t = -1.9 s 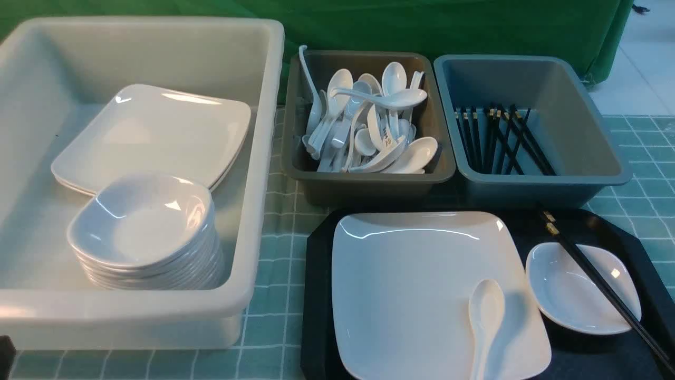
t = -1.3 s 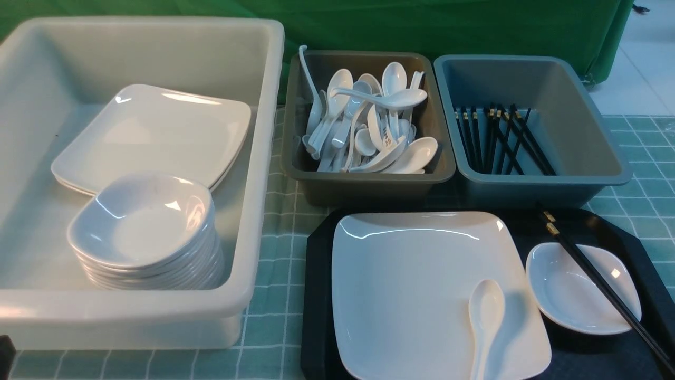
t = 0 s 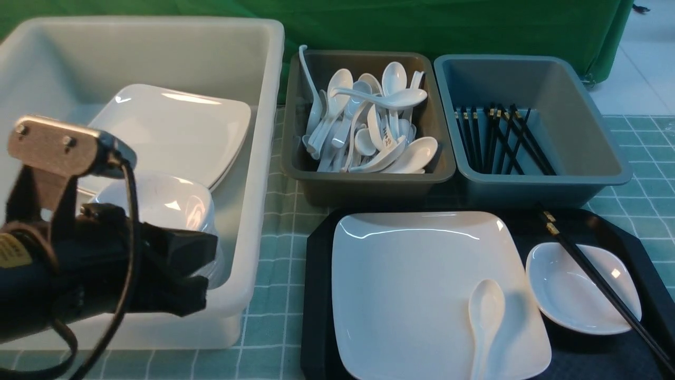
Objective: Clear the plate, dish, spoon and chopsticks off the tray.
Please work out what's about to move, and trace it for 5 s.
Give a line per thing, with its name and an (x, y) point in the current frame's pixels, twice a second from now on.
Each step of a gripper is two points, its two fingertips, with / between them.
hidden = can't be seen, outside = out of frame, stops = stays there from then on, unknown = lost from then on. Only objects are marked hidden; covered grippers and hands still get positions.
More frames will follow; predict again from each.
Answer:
black chopsticks: (609, 290) (609, 290) (609, 290) (610, 291) (612, 292) (593, 246) (544, 131) (515, 117) (508, 138) stops
small white dish: (582, 288) (582, 288) (582, 288) (585, 285) (589, 282) (591, 280) (591, 280) (589, 279) stops
robot's left gripper: (202, 243)/(204, 244) (224, 268)/(226, 269) (231, 229)/(232, 230) (165, 235)/(167, 236) (165, 239)/(166, 241) (164, 236)/(165, 238) (147, 181)/(149, 182) (146, 188)/(148, 190) (154, 226)/(156, 228) (161, 238)/(163, 240) (161, 239)/(163, 241)
robot's right gripper: outside outside (600, 278)/(613, 273) (579, 267)/(609, 259) (566, 277)/(593, 270) (579, 274)/(586, 269) (518, 62)/(526, 62) (512, 102)/(541, 103) (612, 185)/(633, 174) (580, 325)/(605, 291) (561, 318)/(577, 288)

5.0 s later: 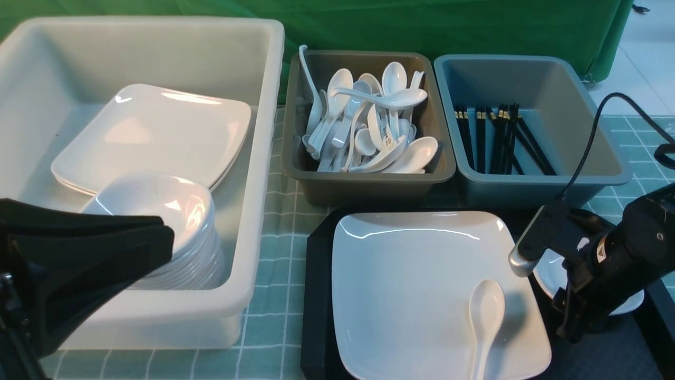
small white dish: (587, 274) (598, 288) (366, 191) (190, 164) (137, 214) stops
white soup spoon: (485, 325) (485, 325) (485, 325) (485, 325) (485, 325) (485, 325) (485, 325) hidden hidden (525, 327) (502, 159)
robot's left gripper: (161, 239)/(163, 241) (152, 243)/(154, 245) outside outside outside outside (237, 313)/(239, 314) (472, 363)/(476, 366) (468, 360)/outside (480, 360)/(487, 366) (484, 218)/(491, 224)
robot's right gripper: (561, 318)/(577, 288) (569, 326)/(575, 315) (425, 128)/(429, 122) (134, 209)/(136, 202) (138, 254)/(145, 209) (206, 153)/(227, 112) (575, 218)/(590, 206) outside outside outside outside

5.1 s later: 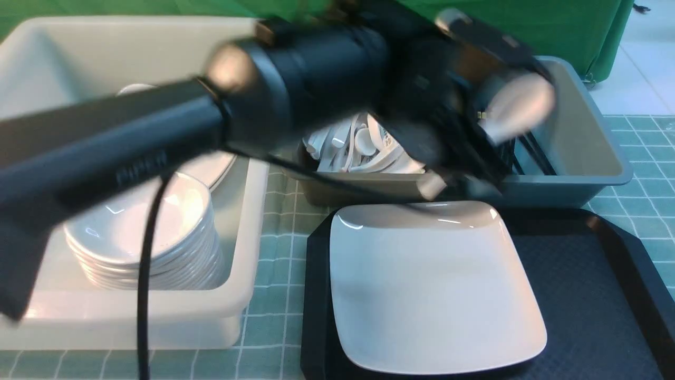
white soup spoon: (498, 126) (356, 65) (370, 115) stops
white square plate: (433, 288) (433, 288) (433, 288) (433, 288) (436, 287) (456, 287) (422, 225) (301, 32) (118, 44) (137, 93) (142, 111)
robot's left gripper: (453, 157)/(460, 162) (331, 74)/(363, 83) (407, 211)/(409, 217) (370, 339)/outside (368, 334)/(357, 365) (411, 354)/(410, 359) (408, 283)/(408, 286) (260, 47)/(261, 51) (176, 25)/(177, 30) (197, 70)/(199, 74) (204, 115)/(205, 118)

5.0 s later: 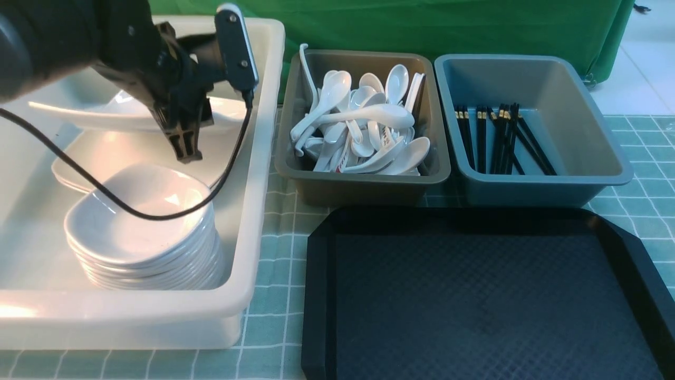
white square plate: (142, 111) (146, 121) (150, 132) (153, 140) stops
robot's left gripper: (204, 115)/(205, 118) (206, 125)/(210, 139) (201, 124)/(214, 157) (234, 9)/(235, 9) (92, 178)/(92, 179) (73, 201)/(74, 202) (71, 203)/(73, 204) (71, 203)/(72, 204) (72, 204)/(73, 205) (62, 196)/(64, 197) outside

